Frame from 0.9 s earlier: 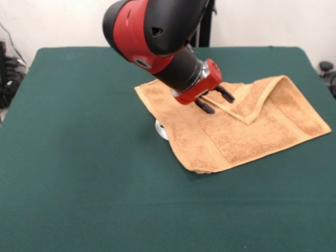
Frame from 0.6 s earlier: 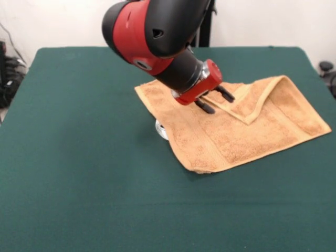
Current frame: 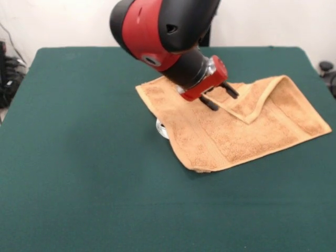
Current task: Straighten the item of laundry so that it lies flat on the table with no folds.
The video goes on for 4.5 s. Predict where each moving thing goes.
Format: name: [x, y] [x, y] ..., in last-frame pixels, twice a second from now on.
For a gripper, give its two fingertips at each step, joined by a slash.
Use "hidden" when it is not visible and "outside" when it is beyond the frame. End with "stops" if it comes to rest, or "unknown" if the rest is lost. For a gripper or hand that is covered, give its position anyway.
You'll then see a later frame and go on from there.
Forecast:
orange towel: [232, 118] [231, 118] [231, 118] [231, 118] [231, 118] [231, 117] [231, 113] [233, 109] [232, 109] [232, 112]
gripper: [236, 96]/[220, 105] [255, 82]/[239, 91] [256, 82]/[241, 91] [253, 90]/[237, 98] [253, 89]/[238, 97] [253, 84]/[238, 92] [260, 65]/[245, 71] [265, 47]/[251, 53] [268, 39]/[254, 46] [271, 26]/[256, 33]

